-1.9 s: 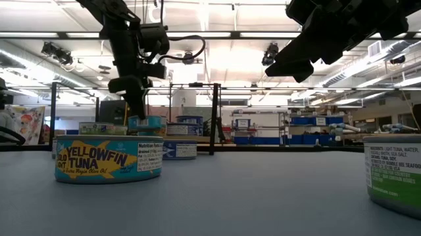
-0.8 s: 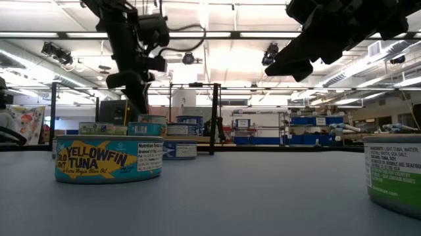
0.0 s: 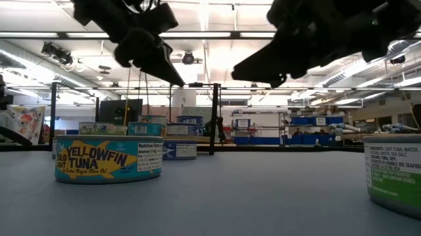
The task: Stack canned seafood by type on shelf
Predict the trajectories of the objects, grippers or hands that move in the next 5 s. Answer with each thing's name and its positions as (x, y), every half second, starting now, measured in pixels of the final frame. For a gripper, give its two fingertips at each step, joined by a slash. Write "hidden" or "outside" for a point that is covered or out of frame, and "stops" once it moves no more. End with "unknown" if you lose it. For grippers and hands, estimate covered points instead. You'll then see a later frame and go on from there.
green and white seafood can: (76, 149) (76, 149) (76, 149) (76, 149) (76, 149) (76, 149) hidden hidden (122, 122) (120, 125) hidden
robot's left gripper: (183, 85)/(183, 85) (174, 76)/(174, 76) (134, 94)/(134, 94) (88, 116)/(88, 116) (84, 120)/(79, 121) (82, 140)/(77, 146) (81, 146)/(80, 147) (105, 122)/(105, 122) (135, 96)/(135, 96) (124, 78)/(124, 78) (108, 97)/(105, 98)
robot's right gripper: (235, 70)/(232, 76) (219, 71)/(219, 72) (218, 71)/(218, 71) (216, 70)/(216, 70) (219, 79)/(219, 79) (219, 79)/(219, 80) (219, 78)/(219, 78) (219, 79)/(219, 81) (209, 63)/(209, 65) (209, 65)/(209, 67) (211, 70)/(211, 71)

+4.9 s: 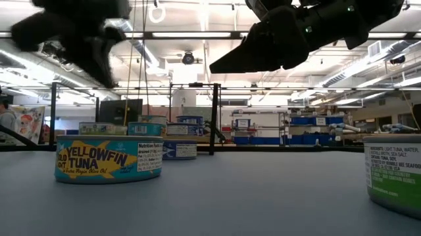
green and white seafood can: hidden hidden hidden hidden (124, 141) (129, 133) (134, 124) hidden hidden hidden hidden
robot's left gripper: (113, 87)/(111, 88) (104, 125)/(92, 130) (113, 141)/(102, 149) (112, 146)/(111, 147) (125, 124)/(125, 124) (135, 110)/(135, 110) (141, 107)/(141, 107) (147, 105)/(147, 105) (102, 118)/(88, 123) (96, 143)/(87, 147) (110, 129)/(110, 129)
robot's right gripper: (211, 69)/(211, 70) (212, 71)/(211, 72) (212, 71)/(211, 72) (212, 71)/(211, 72) (210, 82)/(208, 82) (170, 128)/(174, 108) (152, 130)/(159, 106) (147, 129)/(154, 112) (148, 129)/(154, 112) (148, 129)/(154, 112) (148, 143)/(151, 121)

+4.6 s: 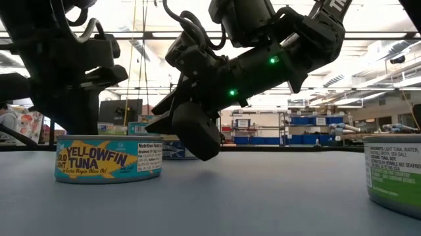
green and white seafood can: hidden hidden hidden (138, 123) (137, 120) (136, 113) (136, 101) (135, 96) (133, 94) (132, 93) (131, 89)
robot's left gripper: (93, 144)/(89, 146) (119, 124)/(119, 124) (144, 114)/(144, 114) (151, 107)/(151, 107) (147, 85)/(140, 88) (135, 77)/(117, 86) (137, 76)/(120, 88) (132, 78)/(118, 88) (133, 78)/(116, 90) (131, 80)/(113, 91) (127, 80)/(115, 88)
robot's right gripper: (148, 129)/(154, 112) (148, 144)/(150, 119) (152, 139)/(156, 117) (150, 131)/(152, 121) (152, 128)/(154, 118) (148, 114)/(151, 105) (145, 98)/(149, 91) (145, 96)/(149, 90) (142, 93)/(147, 87) (142, 92)/(146, 86) (141, 89)/(147, 83)

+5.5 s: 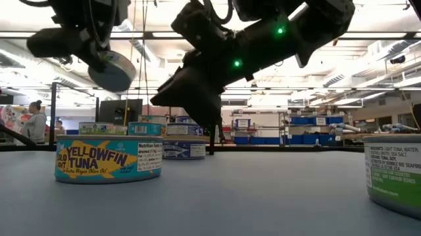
green and white seafood can: (112, 71) (112, 78) (111, 91) (112, 111) (112, 119) stops
robot's left gripper: (109, 64)/(103, 72) (110, 71)/(109, 78) (109, 85)/(109, 92) (114, 103)/(114, 109) (111, 109)/(111, 115) (111, 110)/(111, 118) (114, 109)/(113, 118) (120, 104)/(120, 108) (138, 86)/(138, 86) (161, 76)/(161, 76) (130, 76)/(130, 76)
robot's right gripper: (153, 101)/(159, 91) (165, 102)/(165, 101) (197, 79)/(197, 79) (213, 65)/(213, 65) (216, 62)/(216, 62) (216, 62)/(216, 62) (216, 62)/(216, 62) (217, 66)/(217, 66) (203, 72)/(203, 72) (206, 79)/(206, 79) (207, 82)/(207, 82)

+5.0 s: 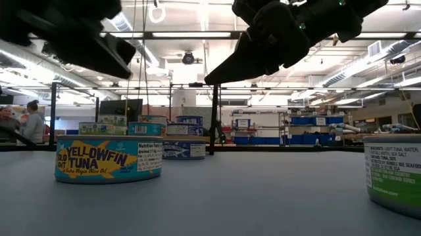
teal yellowfin tuna can: (109, 159) (109, 159) (109, 157) (109, 154) (104, 149) (79, 136) (82, 154) (90, 157) (114, 153) (116, 151) (117, 151)
robot's left gripper: (130, 76)/(130, 76) (104, 115)/(96, 109) (111, 138)/(103, 134) (108, 144)/(102, 138) (101, 146)/(96, 142) (99, 141)/(99, 141) (112, 107)/(112, 107) (103, 142)/(103, 142) (120, 140)/(120, 140) (118, 121)/(117, 121) (117, 145)/(105, 152)

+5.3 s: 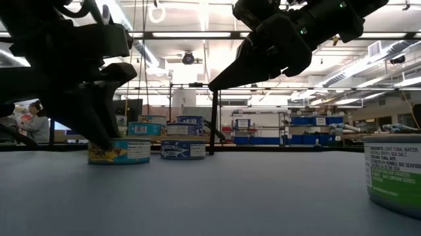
teal yellowfin tuna can: (119, 151) (116, 140) (128, 112) (139, 89) (147, 100) (148, 109) (149, 115) (147, 116) stops
robot's left gripper: (114, 146)/(106, 151) (107, 132)/(107, 132) (122, 103)/(122, 103) (141, 81)/(141, 81) (150, 94)/(150, 94) (151, 111)/(151, 111) (153, 110)/(153, 111) (149, 112)/(149, 112) (143, 113)/(143, 114) (143, 107)/(142, 109) (159, 89)/(156, 90)
robot's right gripper: (210, 88)/(210, 88) (210, 88)/(210, 88) (210, 88)/(210, 88) (210, 88)/(210, 88) (210, 88)/(210, 88) (211, 89)/(211, 89) (211, 89)/(211, 89) (211, 89)/(211, 89) (211, 89)/(211, 89) (211, 89)/(211, 89) (225, 105)/(225, 105)

